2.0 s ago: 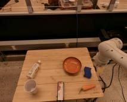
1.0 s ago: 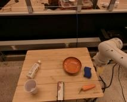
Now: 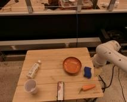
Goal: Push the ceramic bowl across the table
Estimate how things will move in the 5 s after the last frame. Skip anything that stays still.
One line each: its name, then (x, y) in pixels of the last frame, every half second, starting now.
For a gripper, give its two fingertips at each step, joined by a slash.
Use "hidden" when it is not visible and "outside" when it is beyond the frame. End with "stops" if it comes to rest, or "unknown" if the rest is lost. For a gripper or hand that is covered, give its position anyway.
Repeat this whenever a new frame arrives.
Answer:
robot's right gripper: (95, 74)/(92, 60) (93, 73)/(91, 63) (92, 72)/(91, 66) (91, 71)/(90, 68) (90, 71)/(90, 69) (90, 71)/(89, 69) (89, 70)/(89, 69) (88, 70)/(88, 69) (87, 71)/(87, 69) (87, 71)/(86, 70) (85, 71)/(85, 70)

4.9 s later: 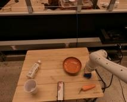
orange ceramic bowl: (72, 65) (72, 65) (72, 65) (71, 65) (70, 64) (68, 62) (66, 61) (65, 60) (64, 59) (63, 59) (63, 58)
robot's right gripper: (86, 71)/(85, 70) (85, 72)/(84, 71) (82, 72)/(82, 71) (80, 72)/(80, 70) (79, 71)/(78, 69) (76, 69)/(76, 68) (74, 68)/(73, 68) (72, 67)/(71, 66) (71, 67)/(70, 66) (69, 66)/(69, 65) (69, 66)/(68, 65)

